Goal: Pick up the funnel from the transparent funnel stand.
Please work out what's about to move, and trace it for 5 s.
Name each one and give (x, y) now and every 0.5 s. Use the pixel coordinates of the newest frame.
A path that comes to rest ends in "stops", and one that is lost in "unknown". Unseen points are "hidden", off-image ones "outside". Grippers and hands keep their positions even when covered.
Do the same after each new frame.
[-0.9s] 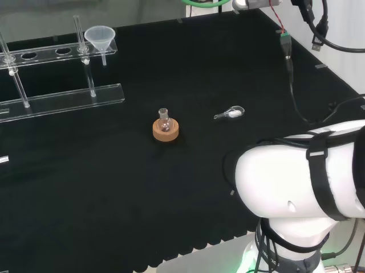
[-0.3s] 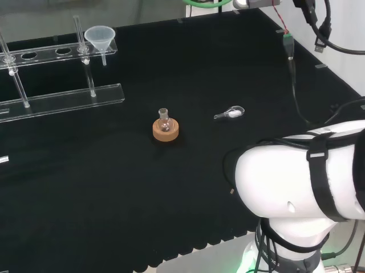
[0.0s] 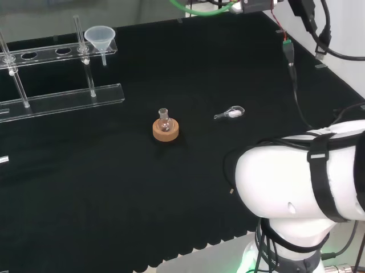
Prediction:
robot's hand: outside outside outside outside outside outside (90, 2) (88, 17) (74, 26) (86, 35) (87, 37)

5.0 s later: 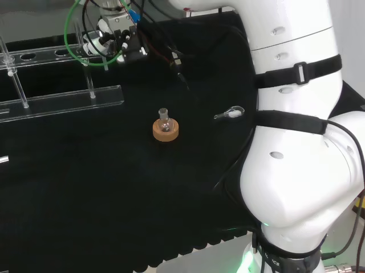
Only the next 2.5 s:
translucent plastic funnel: (100, 44) (100, 45) (100, 46) (102, 30) (105, 14) (107, 5)
robot's hand: (87, 37) (85, 41) (90, 43) (91, 32) (92, 12) outside

